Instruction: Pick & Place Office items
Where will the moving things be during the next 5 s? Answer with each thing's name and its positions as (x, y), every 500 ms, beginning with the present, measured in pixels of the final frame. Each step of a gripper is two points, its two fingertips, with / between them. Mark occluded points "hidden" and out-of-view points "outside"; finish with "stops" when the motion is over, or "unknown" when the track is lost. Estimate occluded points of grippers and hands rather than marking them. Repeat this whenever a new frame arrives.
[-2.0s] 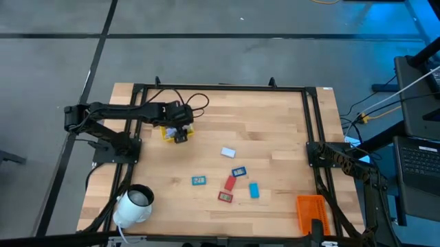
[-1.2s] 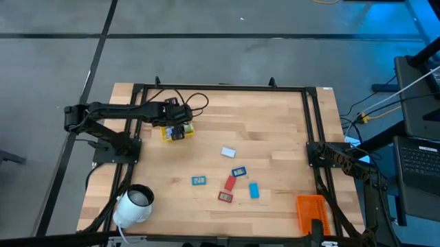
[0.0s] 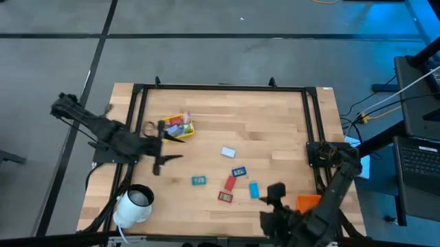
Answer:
teal small box: (254, 190) (254, 190) (254, 190) hidden hidden hidden (285, 208) hidden hidden hidden (304, 211)
robot's left gripper: (186, 143)/(184, 155) (164, 114)/(169, 126) (171, 116)/(176, 129) (171, 117)/(176, 129) (171, 117)/(176, 129) (171, 117)/(176, 129) (174, 121)/(177, 134) (172, 139)/(172, 153) (168, 142)/(169, 156) stops
robot's right gripper: (262, 213)/(261, 200) (262, 194)/(269, 185) (253, 193)/(263, 188) (250, 194)/(262, 189) (249, 195)/(259, 189) (249, 181)/(255, 177) (282, 213)/(289, 211) (313, 225)/(321, 222) (315, 219)/(325, 215) (300, 211)/(309, 207) (247, 192)/(249, 182)

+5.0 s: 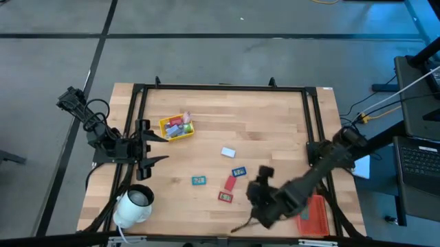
dark blue small box: (239, 172) hidden (239, 172) hidden hidden hidden hidden hidden hidden hidden (313, 220)
robot's right gripper: (247, 192)/(249, 182) (242, 161)/(242, 152) (239, 171)/(238, 163) (240, 176)/(238, 167) (240, 179)/(238, 168) (257, 184)/(256, 177) (281, 197)/(282, 190) (309, 215)/(312, 207) (299, 213)/(306, 201) (238, 189)/(243, 178) (230, 205)/(231, 194)

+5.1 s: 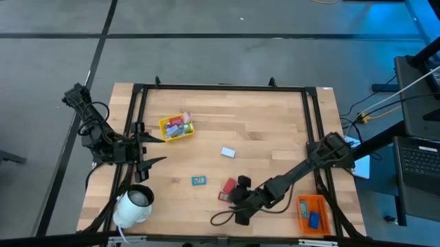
red labelled small box: (225, 197) (222, 197) (222, 196) hidden hidden hidden hidden hidden hidden hidden (307, 223)
robot's left gripper: (165, 143)/(167, 157) (165, 143)/(166, 158) (165, 143)/(166, 158) (165, 144)/(166, 158) (165, 144)/(166, 159) (165, 144)/(166, 159) (165, 145)/(167, 159) (165, 145)/(166, 160) (166, 149)/(166, 164) (172, 151)/(172, 165) (204, 176)/(202, 188)
robot's right gripper: (229, 206)/(230, 195) (224, 207)/(226, 196) (219, 203)/(220, 191) (216, 202)/(216, 191) (216, 199)/(216, 189) (210, 195)/(210, 193) (273, 213)/(273, 211) (305, 220)/(307, 218) (305, 220)/(310, 216) (266, 214)/(272, 202) (258, 212)/(264, 199)

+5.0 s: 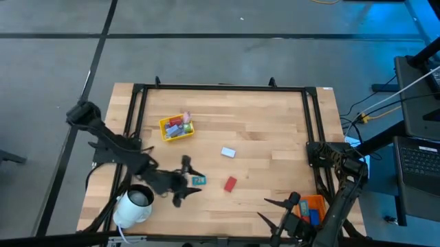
teal labelled small box: (199, 180) (199, 180) (199, 181) (201, 182) (208, 184) (215, 186) (221, 195) (222, 205) (224, 209) (229, 209) (234, 210)
robot's left gripper: (204, 176)/(202, 188) (202, 165)/(198, 177) (201, 173)/(197, 184) (203, 177)/(198, 188) (205, 179)/(201, 188) (215, 182)/(212, 189) (231, 191)/(227, 198) (229, 202)/(223, 211) (222, 206)/(216, 215) (232, 209)/(226, 218) (238, 207)/(233, 216)
robot's right gripper: (258, 212)/(264, 199) (256, 221)/(263, 207) (254, 222)/(261, 207) (253, 221)/(260, 206) (253, 221)/(260, 206) (252, 220)/(259, 206) (250, 216)/(256, 203) (242, 202)/(248, 190) (241, 206)/(250, 193) (236, 211)/(245, 198) (234, 212)/(242, 198)

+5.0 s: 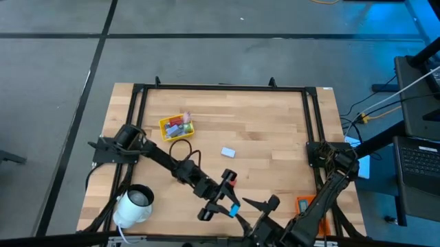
teal labelled small box: (234, 210) (233, 212) (233, 213) (233, 213) (232, 214) (242, 217) (250, 219) (268, 198) hidden hidden hidden
robot's left gripper: (238, 207)/(233, 216) (237, 209)/(232, 219) (237, 210)/(232, 219) (237, 210)/(232, 219) (236, 211)/(231, 220) (236, 208)/(228, 221) (224, 182)/(219, 196) (217, 172)/(214, 186) (209, 147)/(210, 159) (204, 148)/(205, 160) (205, 151)/(206, 163)
robot's right gripper: (234, 212)/(242, 198) (230, 210)/(239, 197) (228, 212)/(237, 199) (224, 211)/(233, 197) (225, 209)/(230, 201) (234, 212)/(239, 204) (249, 228)/(253, 218) (264, 199)/(267, 190) (304, 219)/(309, 211) (318, 230)/(324, 222) (316, 218)/(323, 209)

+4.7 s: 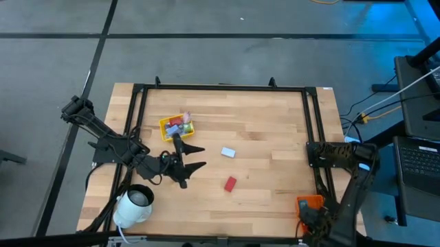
robot's left gripper: (205, 149)/(206, 161) (205, 151)/(206, 163) (202, 140)/(204, 152) (192, 136)/(194, 149) (192, 136)/(194, 149) (190, 145)/(191, 158) (189, 146)/(190, 160) stops
robot's right gripper: (317, 225)/(321, 217) (313, 217)/(321, 206) (259, 182)/(267, 172) (235, 187)/(232, 176) (232, 173)/(223, 166) (232, 188)/(222, 181) (234, 192)/(225, 184) (234, 189)/(224, 182) (233, 184)/(227, 177) (243, 184)/(242, 183) (273, 195)/(272, 193)

